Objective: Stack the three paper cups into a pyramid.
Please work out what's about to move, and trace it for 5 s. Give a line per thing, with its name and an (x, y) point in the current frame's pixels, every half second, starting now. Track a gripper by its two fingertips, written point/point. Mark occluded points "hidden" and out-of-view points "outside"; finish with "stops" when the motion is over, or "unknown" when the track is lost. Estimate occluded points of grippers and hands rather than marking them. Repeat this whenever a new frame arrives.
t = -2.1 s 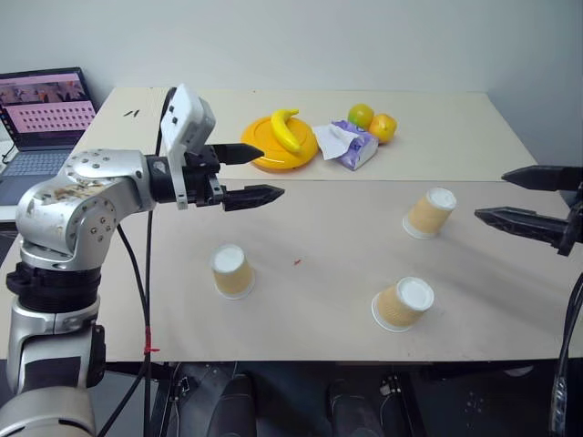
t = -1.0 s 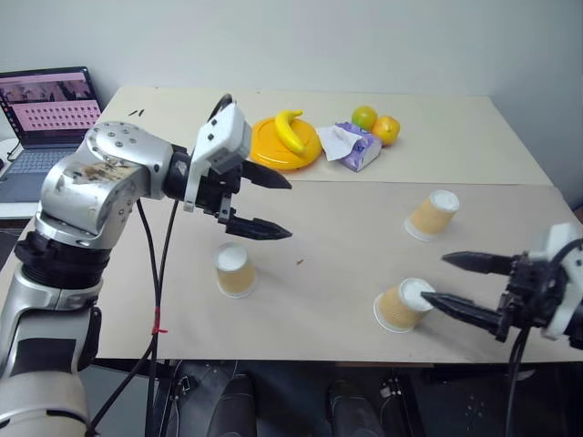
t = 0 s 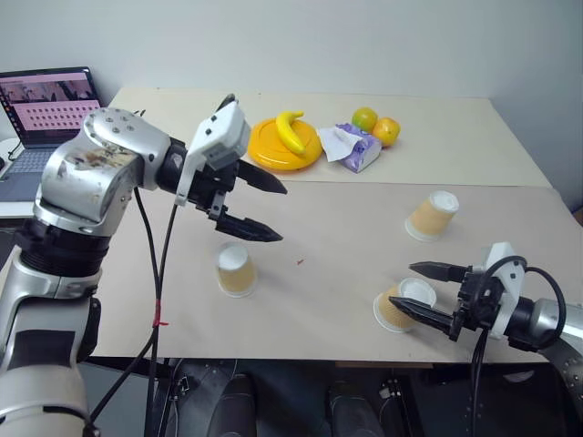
brown paper cup: (404, 304) (404, 304) (376, 255) (323, 254) (315, 256) (312, 259) stops
brown paper cup: (428, 214) (428, 214) (428, 214) (428, 214) (428, 214) (428, 214) (421, 212) (421, 212) (421, 212) (398, 246) (377, 252)
left gripper: (288, 192)/(283, 239) (292, 185)/(288, 232) (291, 186)/(289, 234) (247, 211)/(257, 259) (258, 210)/(270, 258) (275, 206)/(284, 253) (293, 197)/(298, 246) (291, 194)/(299, 244) (281, 190)/(292, 239) (264, 203)/(275, 249) (270, 201)/(282, 247)
right gripper: (408, 266)/(388, 298) (412, 280)/(393, 310) (390, 231)/(369, 260) (332, 228)/(320, 258) (371, 186)/(355, 219) (427, 136)/(405, 170) (476, 212)/(447, 231) (447, 198)/(421, 216) (432, 189)/(411, 205) (401, 216)/(389, 243) (379, 222)/(368, 250)

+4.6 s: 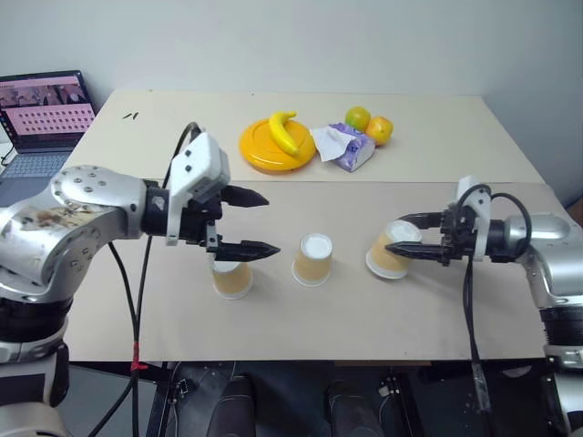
brown paper cup: (393, 249) (374, 253) (355, 257) (352, 261) stops
brown paper cup: (232, 271) (232, 271) (232, 271) (232, 271) (232, 271) (232, 271) (232, 271) (232, 271) (233, 265) (240, 214) (311, 213)
left gripper: (270, 203)/(281, 249) (270, 200)/(282, 246) (271, 198)/(284, 243) (254, 199)/(270, 243) (211, 205)/(234, 244) (177, 217)/(208, 251) (187, 245)/(222, 274) (204, 244)/(237, 272) (214, 240)/(246, 263) (227, 190)/(259, 214) (302, 179)/(328, 215)
right gripper: (395, 219)/(384, 247) (375, 223)/(364, 251) (355, 227)/(344, 255) (353, 225)/(346, 257) (376, 214)/(377, 250) (394, 204)/(400, 243) (393, 200)/(398, 237) (403, 201)/(409, 239) (407, 200)/(412, 239) (414, 197)/(416, 238) (410, 230)/(407, 271)

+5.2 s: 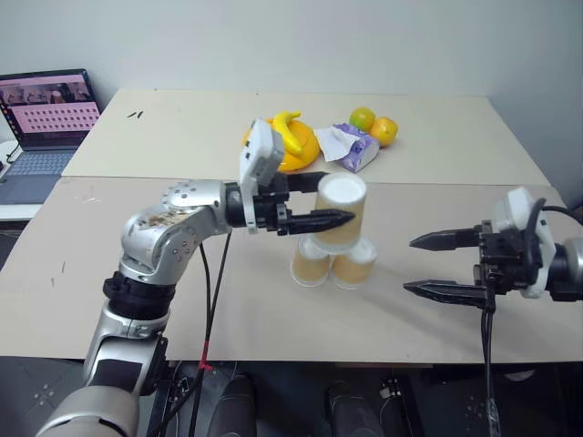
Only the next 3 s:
brown paper cup: (339, 212) (332, 230) (342, 227) (343, 235) (343, 237) (342, 237) (338, 237)
left gripper: (332, 174)/(355, 216) (332, 195)/(349, 235) (341, 193)/(357, 232) (351, 196)/(363, 238) (356, 190)/(368, 234) (335, 145)/(355, 187) (249, 167)/(272, 202)
right gripper: (409, 244)/(403, 285) (414, 248)/(404, 290) (416, 243)/(402, 283) (419, 239)/(403, 279) (421, 231)/(406, 272) (428, 229)/(414, 269) (446, 229)/(435, 269)

